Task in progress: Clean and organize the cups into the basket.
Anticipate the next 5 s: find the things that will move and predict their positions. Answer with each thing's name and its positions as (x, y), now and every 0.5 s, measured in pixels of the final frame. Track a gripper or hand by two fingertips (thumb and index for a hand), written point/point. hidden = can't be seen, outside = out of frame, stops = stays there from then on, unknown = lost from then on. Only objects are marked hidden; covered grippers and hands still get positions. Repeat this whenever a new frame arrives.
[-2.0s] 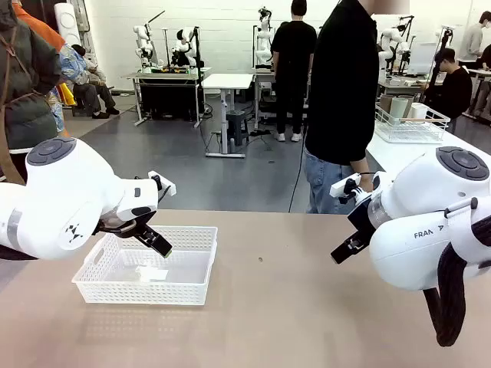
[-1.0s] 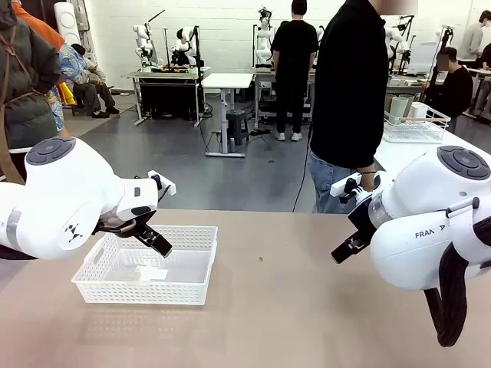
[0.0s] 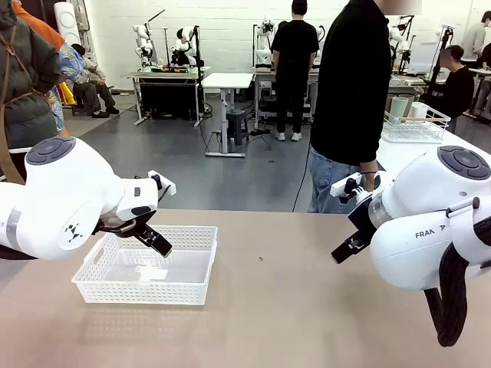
light green cup: (397, 110) (397, 110) (397, 110) (397, 110) hidden (406, 87) hidden hidden hidden hidden (404, 85)
blue towel: hidden hidden hidden hidden hidden (436, 115) (425, 100) (425, 107) (426, 107) (430, 99) (417, 118)
hand on the left: (377, 188)/(370, 197) outside (382, 189)/(370, 198) (449, 158)/(453, 165) (456, 136)/(459, 143) (439, 88)/(447, 94) (417, 77)/(429, 85) (417, 87)/(429, 94) (428, 79)/(437, 83) (426, 70)/(430, 76) (435, 77)/(442, 81)
robot's left gripper: (167, 253)/(143, 236) (159, 232)/(136, 212) (100, 209)/(80, 177) (66, 271)/(59, 240) (66, 267)/(58, 235) (58, 244)/(58, 233) outside/(12, 227) outside outside outside outside
robot's right gripper: (362, 242)/(336, 259) (369, 211)/(343, 233) (429, 213)/(401, 253) (467, 258)/(439, 295) (467, 252)/(439, 291) (475, 246)/(455, 259) outside outside outside stops

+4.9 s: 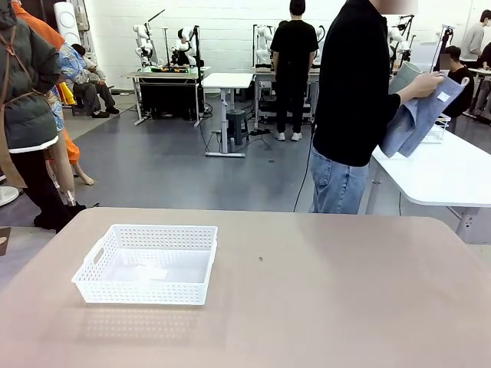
light green cup: (404, 81) (404, 99) (405, 167) (395, 235) (385, 262) stops
blue towel: (419, 116) (409, 129) (404, 137) (401, 144) (397, 146) (387, 139) (376, 132) (374, 131) (379, 132) (385, 132) (390, 132)
hand on the left: (437, 74)/(444, 77) (425, 90)/(435, 97) (408, 148)/(417, 157) (400, 205)/(396, 220) (411, 192)/(405, 208) (418, 120)/(424, 129) (401, 93)/(405, 97) (399, 91)/(404, 95) (406, 95)/(412, 100) stops
hand on the right: outside (399, 92)/(407, 90) (406, 103)/(413, 107) (411, 111)/(416, 120) (408, 109)/(413, 116) (397, 98)/(404, 102) (387, 89)/(395, 91) (387, 87)/(394, 89) (389, 88)/(396, 91) (389, 90)/(396, 94) (387, 93)/(394, 96)
robot's left gripper: outside outside outside outside outside outside outside (20, 170)/outside (95, 203)/(62, 201) (105, 228)/(72, 221) (103, 222)/(69, 217)

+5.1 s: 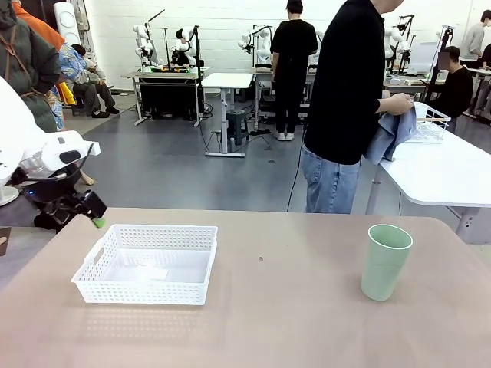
brown cup: (404, 107) (407, 89) hidden hidden hidden hidden hidden hidden hidden hidden hidden
blue towel: (391, 132) (410, 111) (421, 97) (422, 97) (422, 104) stops
hand on the left: (408, 96)/(414, 102) (414, 82)/(423, 88) (411, 72)/(420, 76) (411, 73)/(420, 74) (412, 76)/(421, 78) (411, 76)/(420, 78) stops
hand on the right: (387, 94)/(394, 97) (405, 80)/(408, 71) (401, 79)/(407, 72) (397, 81)/(406, 76) (398, 84)/(406, 78) (398, 84)/(406, 78) (398, 82)/(406, 77) stops
robot's left gripper: (97, 227)/(64, 222) (96, 260)/(62, 258) (97, 261)/(62, 259) (96, 261)/(62, 259) (97, 261)/(63, 260) (102, 263)/(68, 262) (106, 265)/(72, 264) (107, 264)/(73, 264) (107, 264)/(73, 264) (101, 269)/(68, 266) (102, 278)/(68, 272)
robot's right gripper: outside (464, 287)/outside (444, 267)/(469, 305) (443, 269)/(469, 306) (434, 272)/(461, 307) (419, 270)/(442, 300) (426, 266)/(439, 293) (400, 263)/(410, 286) (402, 264)/(412, 288) (400, 262)/(408, 285) (395, 253)/(399, 276)

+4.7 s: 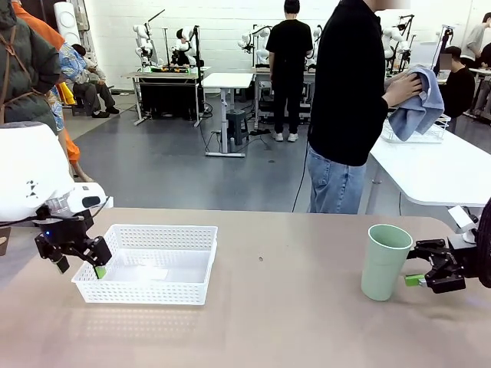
light green cup: (385, 262) (382, 261) (378, 260) (379, 262) (380, 263) (380, 262) (380, 263) (381, 263) (382, 263) (392, 251) (421, 212)
white perforated plastic basket: (148, 265) (148, 265) (148, 265) (148, 265) (148, 265) (148, 265) (148, 265) (148, 265) (149, 272) (159, 269) (197, 264)
blue towel: (418, 103) (418, 104) (418, 105) (418, 106) (419, 106) (416, 104) (415, 107) (411, 110) (409, 113) (400, 111) (396, 112)
hand on the left: (409, 74)/(419, 76) (408, 76)/(418, 78) (408, 78)/(416, 80) (408, 79)/(416, 80) (407, 79)/(416, 80) (406, 77)/(414, 79) (404, 80)/(412, 81) (404, 84)/(411, 85) (399, 88)/(407, 88) stops
hand on the right: (399, 80)/(407, 73) (400, 80)/(408, 73) (400, 80)/(409, 74) (400, 81)/(409, 74) (400, 81)/(409, 76) (399, 81)/(409, 75) (398, 82)/(408, 76) (397, 86)/(407, 82) (395, 87)/(405, 80) (391, 85)/(401, 77) (389, 85)/(399, 77)
robot's left gripper: (100, 274)/(66, 270) (102, 279)/(69, 273) (102, 282)/(68, 275) (101, 284)/(67, 278) (101, 293)/(68, 286) (102, 293)/(68, 286) (90, 288)/(83, 286) (87, 287)/(86, 287) (88, 287)/(85, 287) (94, 289)/(92, 289) (142, 288)/(141, 288)
robot's right gripper: (399, 258)/(405, 281) (389, 253)/(394, 277) (383, 258)/(389, 281) (379, 262)/(385, 285) (371, 265)/(379, 288) (362, 265)/(370, 289) (360, 273)/(364, 284) (360, 277)/(361, 280) (361, 272)/(366, 285) (368, 263)/(374, 283) (407, 202)/(411, 221)

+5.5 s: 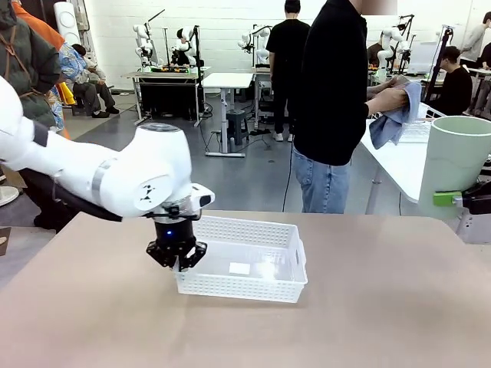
light green cup: (453, 167) (448, 179) (437, 188) (376, 197) (317, 205) (307, 211) (302, 219) (292, 234) (286, 234) (279, 234) (273, 235)
white perforated plastic basket: (240, 259) (253, 256) stops
blue towel: (395, 114) (398, 115) (404, 115) (400, 112) (391, 107) hidden hidden (407, 111) hidden hidden hidden
robot's left gripper: (182, 278)/(180, 278) (196, 276)/(195, 276) stops
robot's right gripper: (427, 180)/(432, 198) (423, 192)/(427, 208) (418, 199)/(422, 215) (369, 206)/(370, 229) (320, 217)/(324, 245) (318, 217)/(321, 244) (316, 221)/(321, 248) (303, 237)/(307, 262) (288, 241)/(291, 263) (288, 242)/(289, 263) (283, 241)/(283, 261)

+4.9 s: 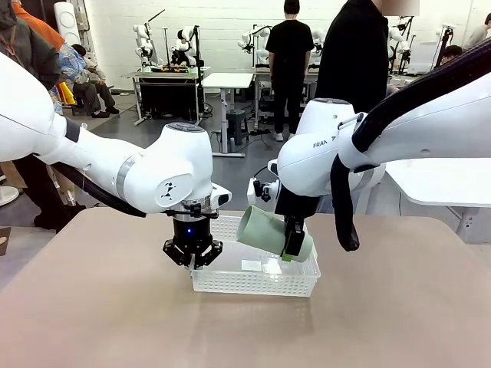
light green cup: (274, 235) (274, 241) (275, 252) (276, 261) (277, 263) stops
brown cup: hidden hidden hidden hidden hidden hidden hidden (407, 103) (405, 130) (376, 207) (377, 253)
blue towel: hidden hidden hidden hidden hidden hidden hidden (414, 118) (408, 130) (407, 137) (405, 138)
hand on the left: outside outside outside outside outside outside outside (415, 90)/(428, 95) (418, 117)/(426, 128) (389, 181)/(380, 205) (394, 220)/(374, 241)
hand on the right: outside outside outside outside outside outside outside (397, 91)/(406, 87) (410, 102)/(421, 101) (414, 108)/(423, 111) (414, 110)/(422, 114)
robot's right gripper: (285, 240)/(285, 260) (285, 248)/(284, 267) (284, 259)/(283, 277) (284, 259)/(285, 282) (280, 246)/(281, 270) (309, 177)/(304, 199) (391, 181)/(392, 202) (441, 209)/(445, 227) (444, 221)/(447, 239) (447, 217)/(451, 235) (447, 217)/(451, 235)

